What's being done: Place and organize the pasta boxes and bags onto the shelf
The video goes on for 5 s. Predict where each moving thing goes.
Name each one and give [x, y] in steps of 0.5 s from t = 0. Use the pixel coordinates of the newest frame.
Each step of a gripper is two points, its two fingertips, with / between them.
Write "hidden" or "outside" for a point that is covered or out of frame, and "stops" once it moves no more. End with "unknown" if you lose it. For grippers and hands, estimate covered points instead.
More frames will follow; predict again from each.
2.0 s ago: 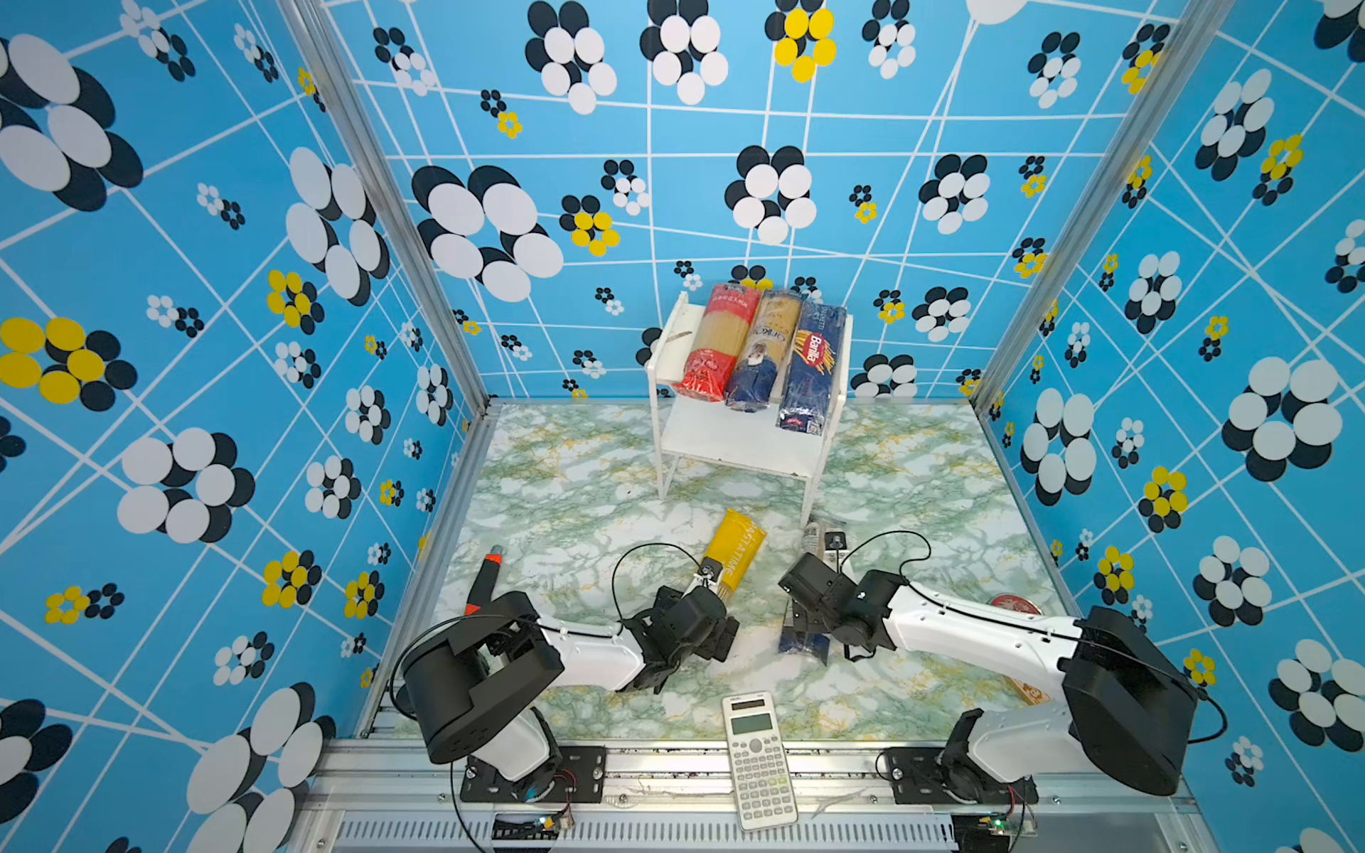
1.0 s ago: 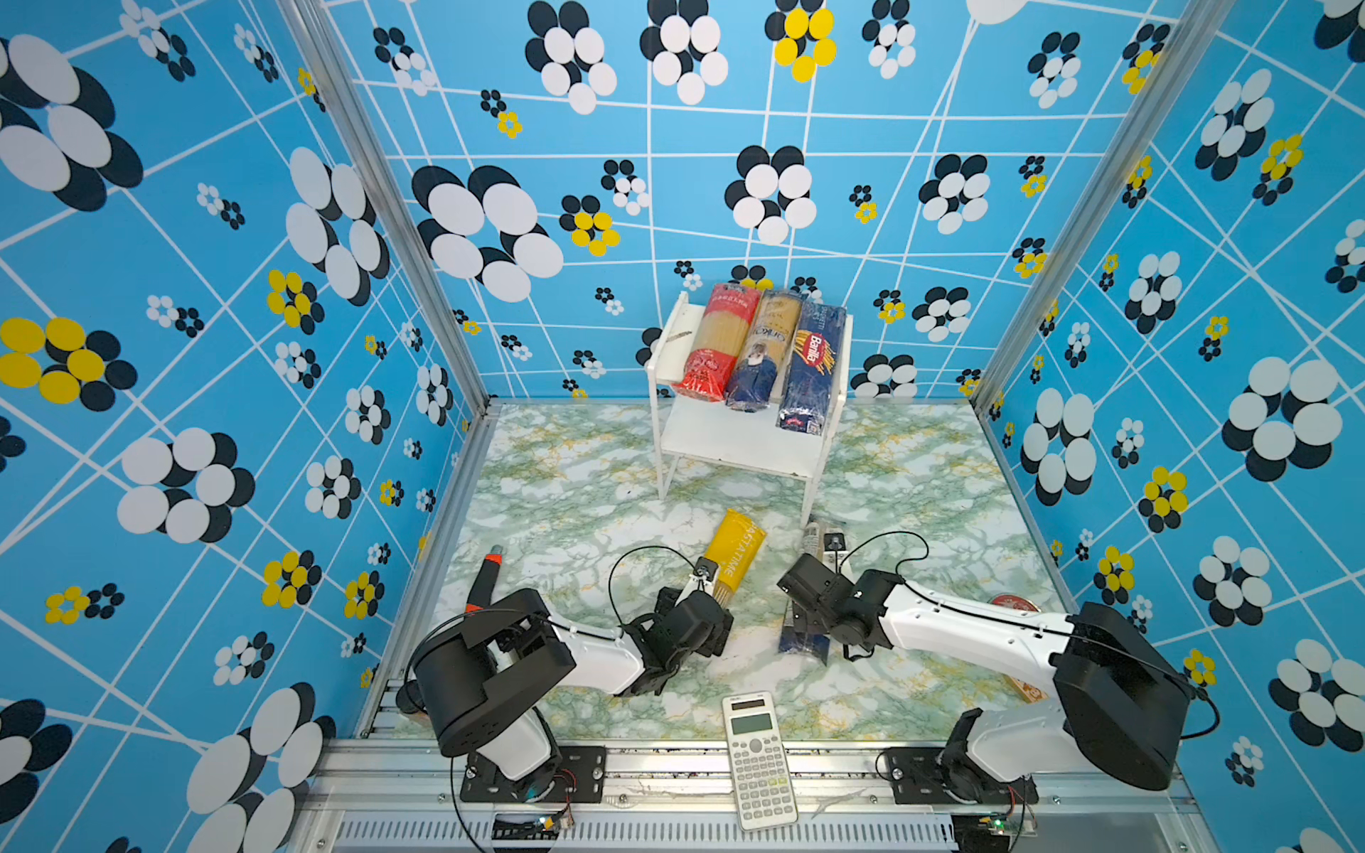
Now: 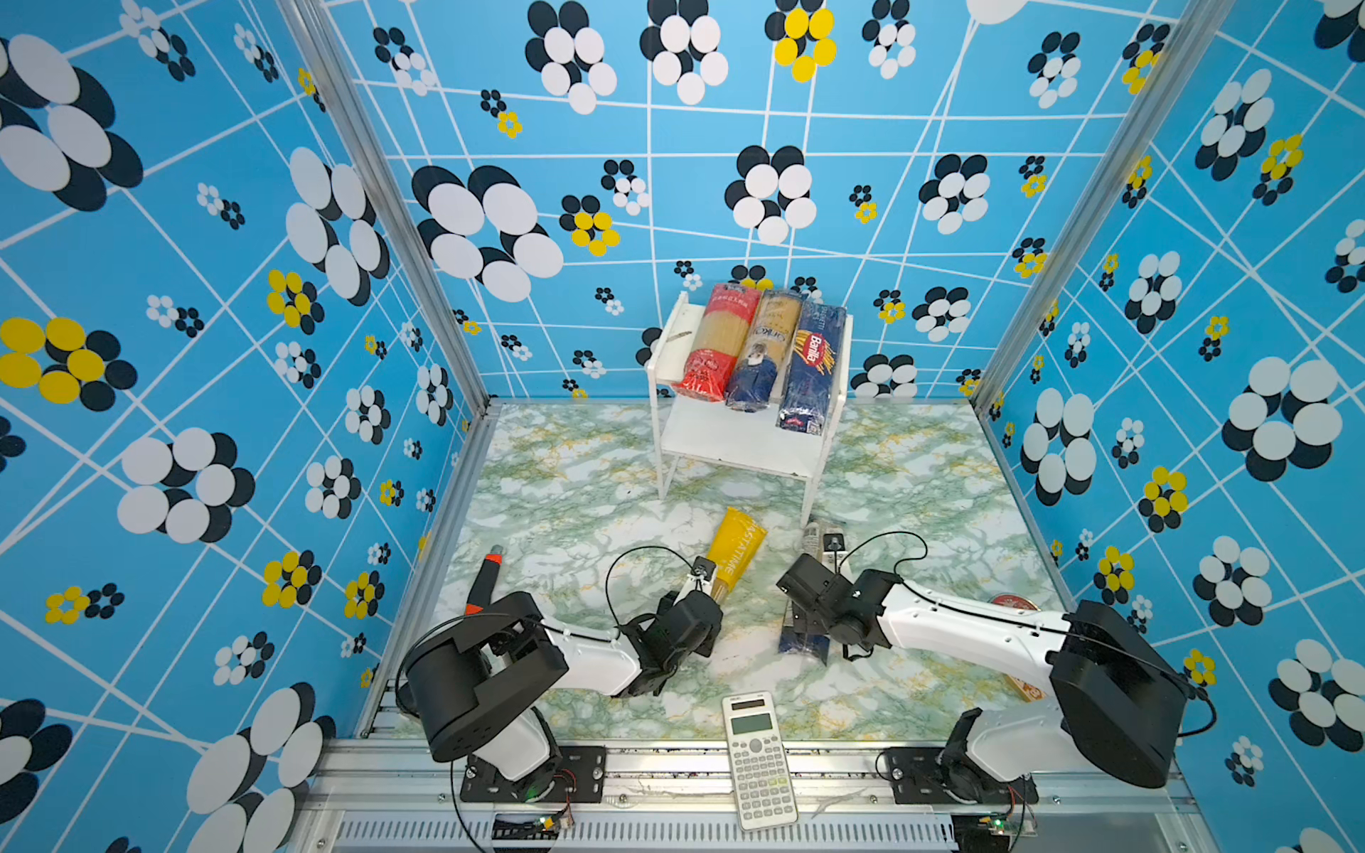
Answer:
yellow spaghetti bag: [714, 576] [704, 591] [687, 597] [686, 593] [683, 582] [685, 573] [689, 552] [686, 525] [689, 499] [692, 472] [698, 457]
robot's left gripper: [692, 601]/[717, 612] [680, 611]/[703, 622] [661, 615]/[681, 624] [664, 611]/[684, 617] [663, 604]/[680, 605] [666, 602]/[682, 602] [668, 577]/[684, 578] [658, 551]/[677, 555] [665, 529]/[685, 533] [672, 501]/[692, 504] [679, 490]/[698, 492]

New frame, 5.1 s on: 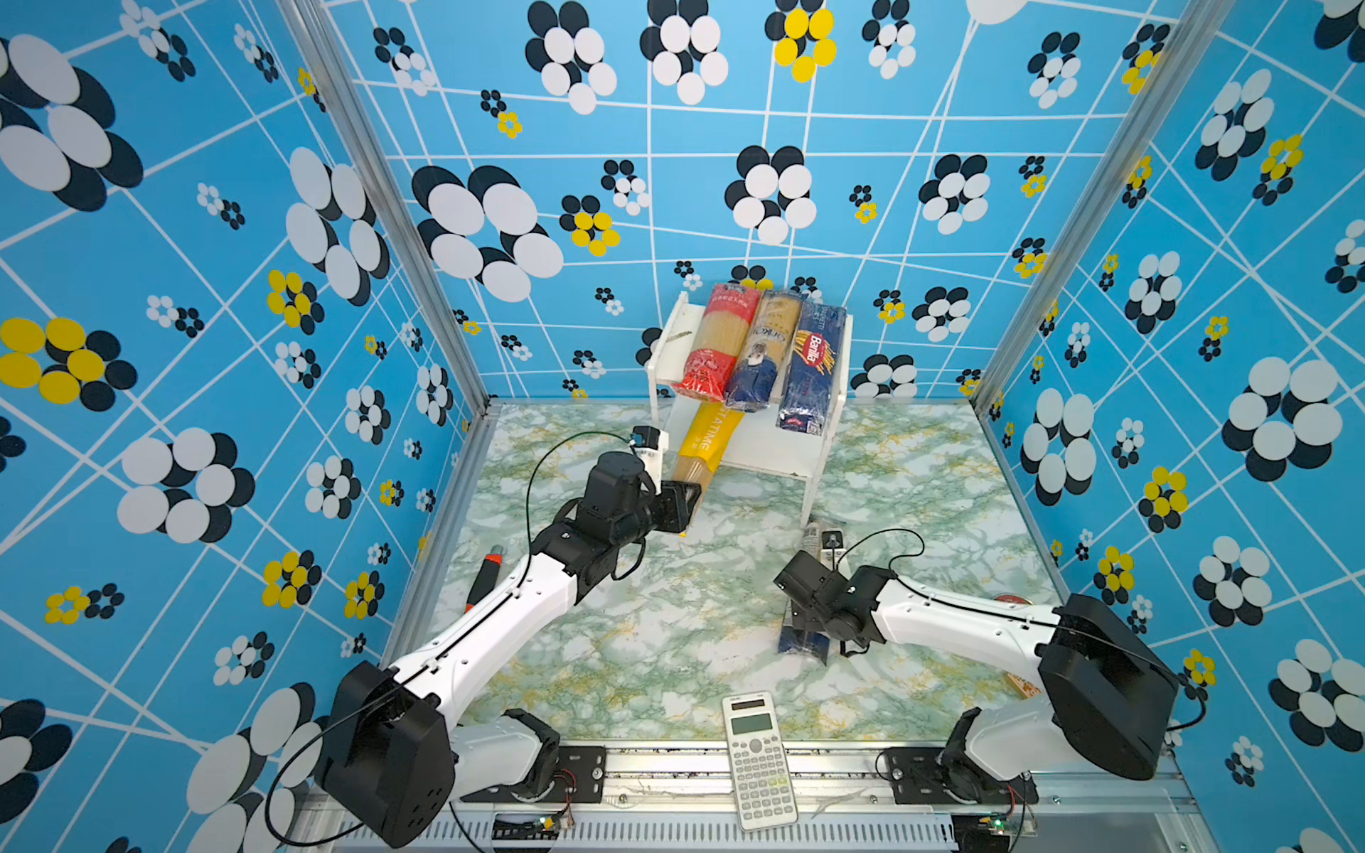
yellow spaghetti bag: [700, 454] [714, 448] [719, 442] [722, 437] [723, 433] [720, 431] [717, 429] stops
robot's left gripper: [680, 486]/[700, 487] [696, 479]/[715, 481] [701, 473]/[721, 475] [703, 468]/[722, 470] [706, 464]/[725, 465] [704, 459]/[724, 461] [701, 459]/[721, 460] [697, 457]/[717, 458] [696, 454]/[716, 455] stops

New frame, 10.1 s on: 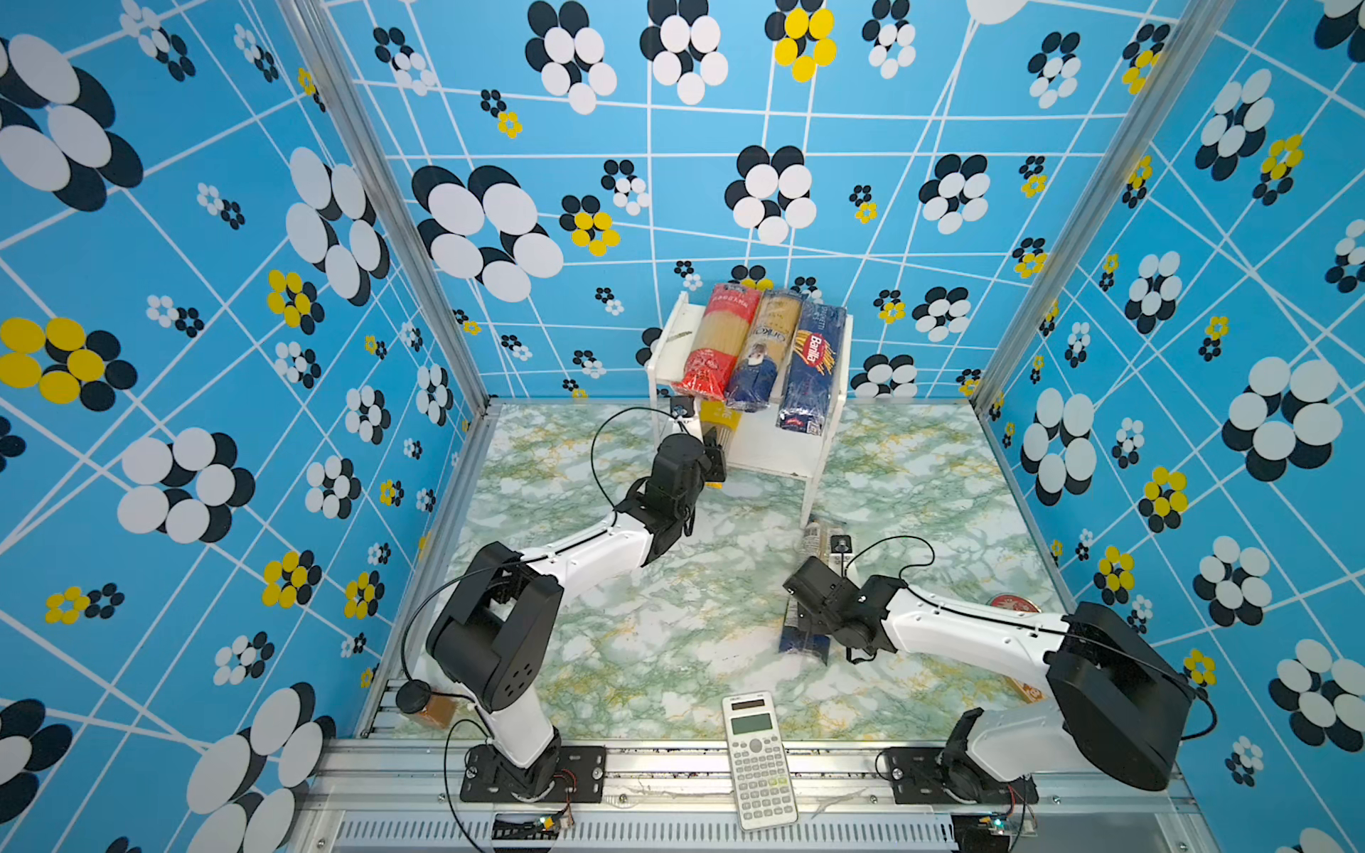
robot's left gripper: [700, 429]/[716, 430] [702, 431]/[711, 431] [698, 434]/[705, 434] [685, 440]/[694, 440] [669, 481]/[685, 483] [653, 515]/[679, 518] [642, 542]/[692, 548] [647, 553]/[697, 560] [661, 566]/[709, 574] stops
robot's right gripper: [812, 603]/[867, 603] [813, 603]/[867, 603] [813, 603]/[867, 603] [813, 603]/[867, 603] [812, 602]/[867, 602] [813, 603]/[867, 603] [814, 603]/[869, 604] [831, 610]/[888, 612] [852, 624]/[911, 630] [855, 633]/[913, 641] [831, 634]/[888, 636]

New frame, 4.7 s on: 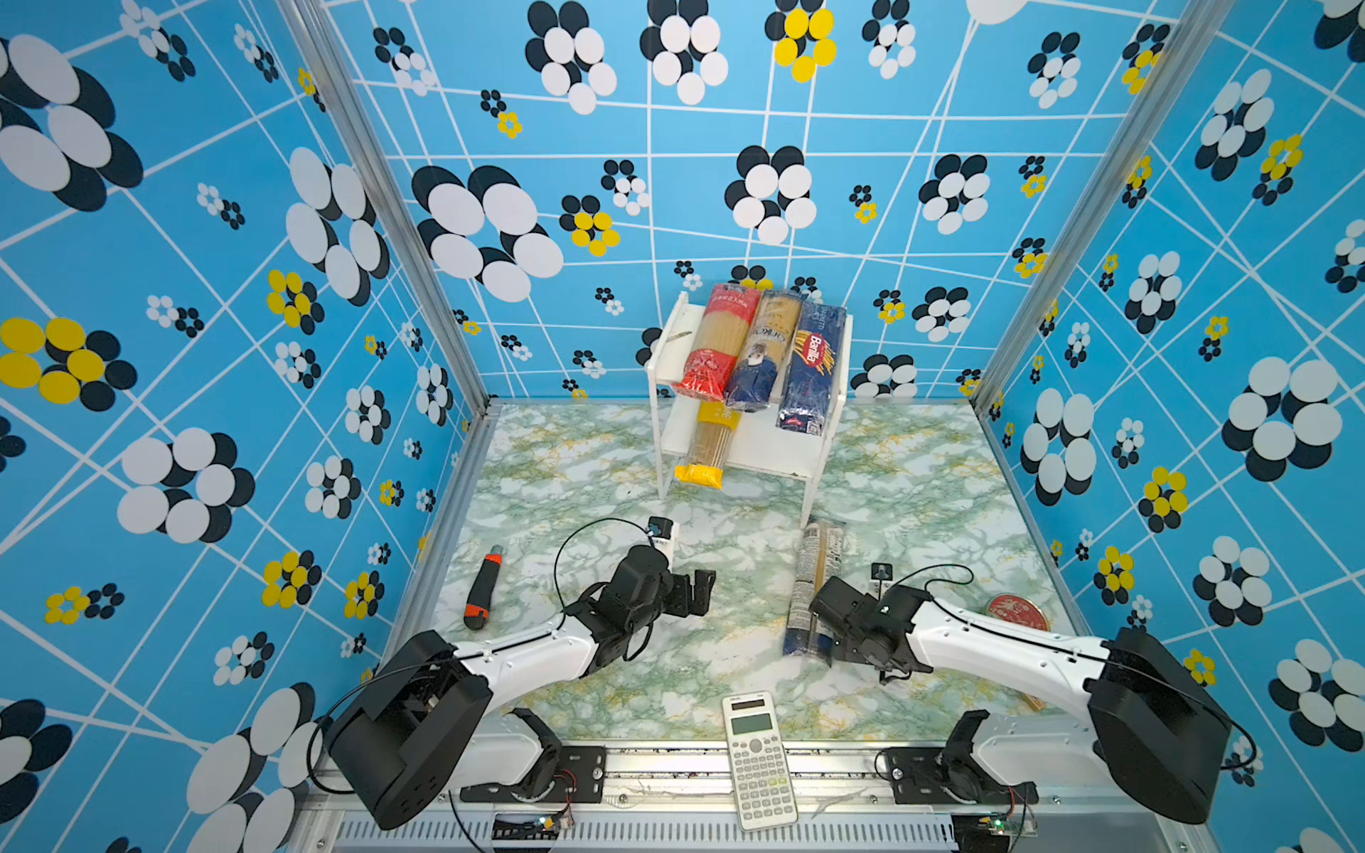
clear spaghetti bag with dark blue end: [817, 589] [803, 583] [787, 575] stops
robot's left gripper: [667, 567]/[714, 576] [666, 566]/[713, 575] [668, 563]/[716, 574] [696, 566]/[739, 590] [724, 585]/[760, 623] [743, 591]/[776, 634] [746, 577]/[781, 618] stops
robot's right gripper: [852, 638]/[910, 644] [816, 630]/[871, 631] [769, 618]/[821, 617] [795, 620]/[849, 622] [825, 621]/[879, 630] [833, 622]/[887, 633] [834, 622]/[888, 634] stops

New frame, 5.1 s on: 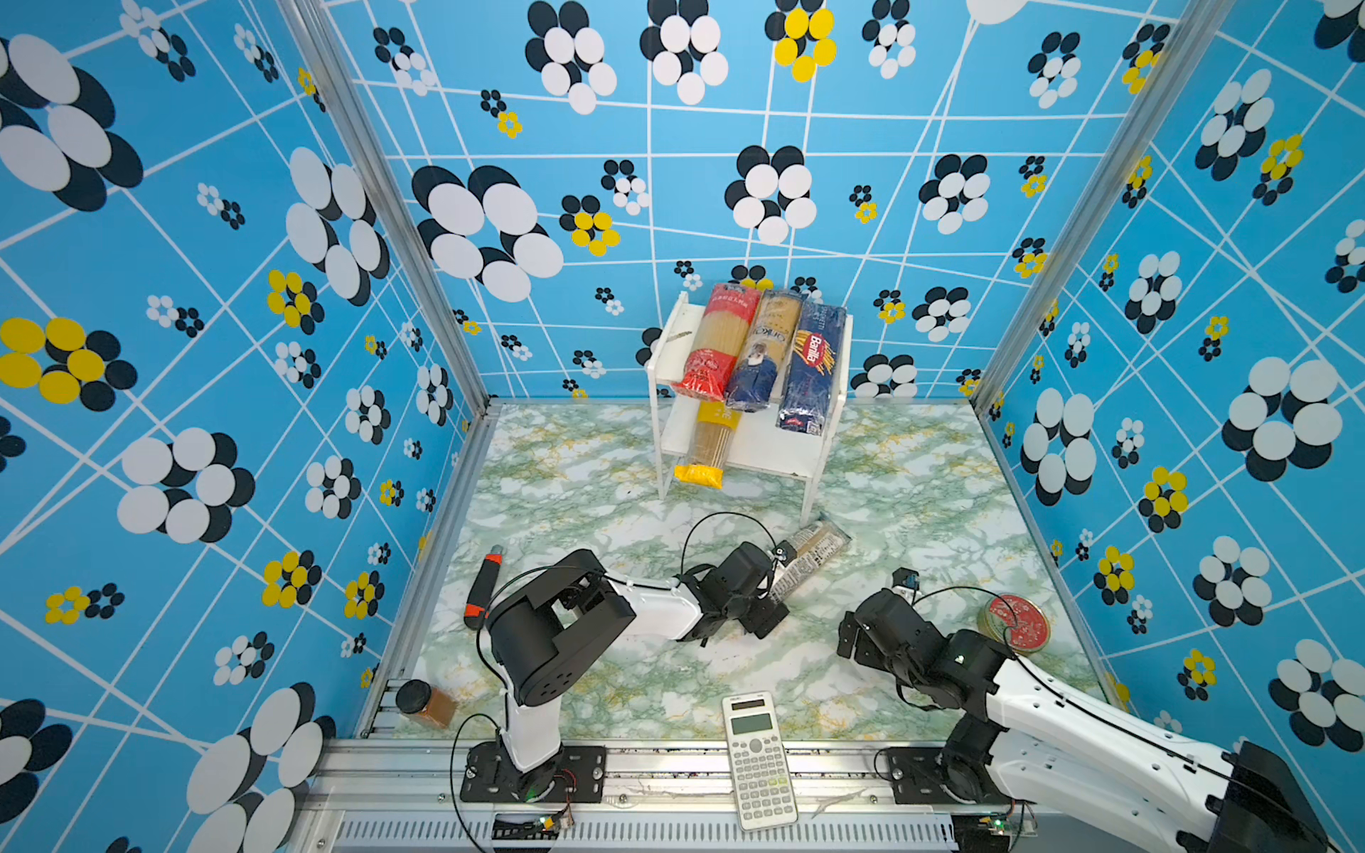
clear spaghetti bag with dark blue end: [785, 574] [785, 574] [787, 574] [789, 575] [786, 583] [779, 595] [771, 607] [756, 587] [739, 558] [734, 530] [738, 504]
robot's left gripper: [752, 573]/[783, 610] [753, 574]/[782, 608] [757, 577]/[782, 606] [761, 582]/[778, 601] [755, 592]/[771, 610] [735, 611]/[750, 625] [738, 626]/[752, 633] [738, 612]/[750, 615] [722, 581]/[732, 580] [710, 556]/[722, 552] [722, 533]/[733, 527]

